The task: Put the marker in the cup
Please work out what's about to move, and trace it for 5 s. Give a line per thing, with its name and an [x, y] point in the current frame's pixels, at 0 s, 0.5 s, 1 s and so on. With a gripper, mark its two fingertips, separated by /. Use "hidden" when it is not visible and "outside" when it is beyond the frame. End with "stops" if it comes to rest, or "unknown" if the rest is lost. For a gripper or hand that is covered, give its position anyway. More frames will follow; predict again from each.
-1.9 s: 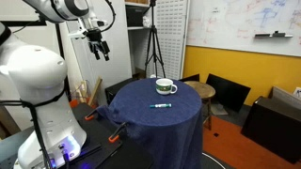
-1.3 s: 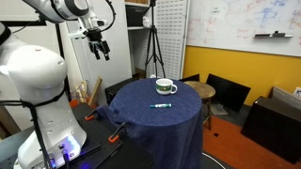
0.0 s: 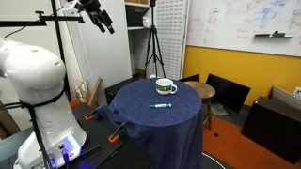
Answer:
gripper: [113, 32]/[105, 32] [121, 18]/[114, 15] [128, 13]/[121, 7] [138, 8]/[133, 1] [148, 21]/[144, 12] [151, 40]/[149, 30] [152, 55]/[150, 45] [159, 65]/[156, 54] [163, 73]/[160, 62] [161, 81]/[158, 70] [154, 87]/[152, 77]

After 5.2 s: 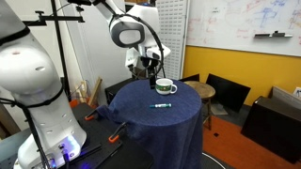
gripper: [154, 88]/[151, 78] [154, 88]/[152, 78] [152, 94]/[151, 84] [157, 101]/[155, 91] [159, 105]/[158, 96] [160, 108]/[160, 99] [164, 108]/[163, 100] [166, 108]/[165, 100] [165, 109]/[164, 102] stops

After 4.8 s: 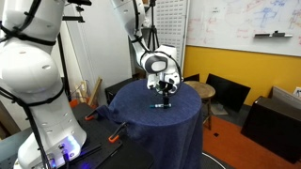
green and white marker: [161, 106] [161, 106] [161, 106] [161, 105] [161, 102] [163, 97] [165, 92] [166, 88] [167, 84] [167, 80] [168, 77]
gripper: [166, 108]/[165, 103] [166, 108]/[165, 103] [166, 108]/[166, 106] [166, 107]/[166, 105] [167, 103]/[166, 101] [168, 98]/[168, 97] [171, 92]/[170, 90] [171, 86]/[171, 85] [171, 82]/[170, 81] [172, 78]/[171, 78] [171, 75]/[171, 74]

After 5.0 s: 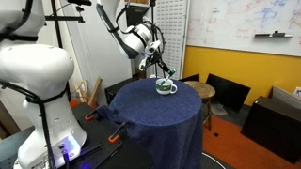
green and white marker: [168, 77] [169, 75] [170, 76] [170, 75] [170, 75] [166, 82] stops
gripper: [171, 75]/[171, 74] [172, 72]/[171, 72] [173, 72]/[172, 71] [173, 72]/[172, 71] [173, 72]/[172, 71] [172, 72]/[170, 71] [172, 72]/[168, 69] [172, 72]/[167, 69] [172, 69]/[167, 66] [173, 62]/[167, 59] [169, 56]/[164, 52]

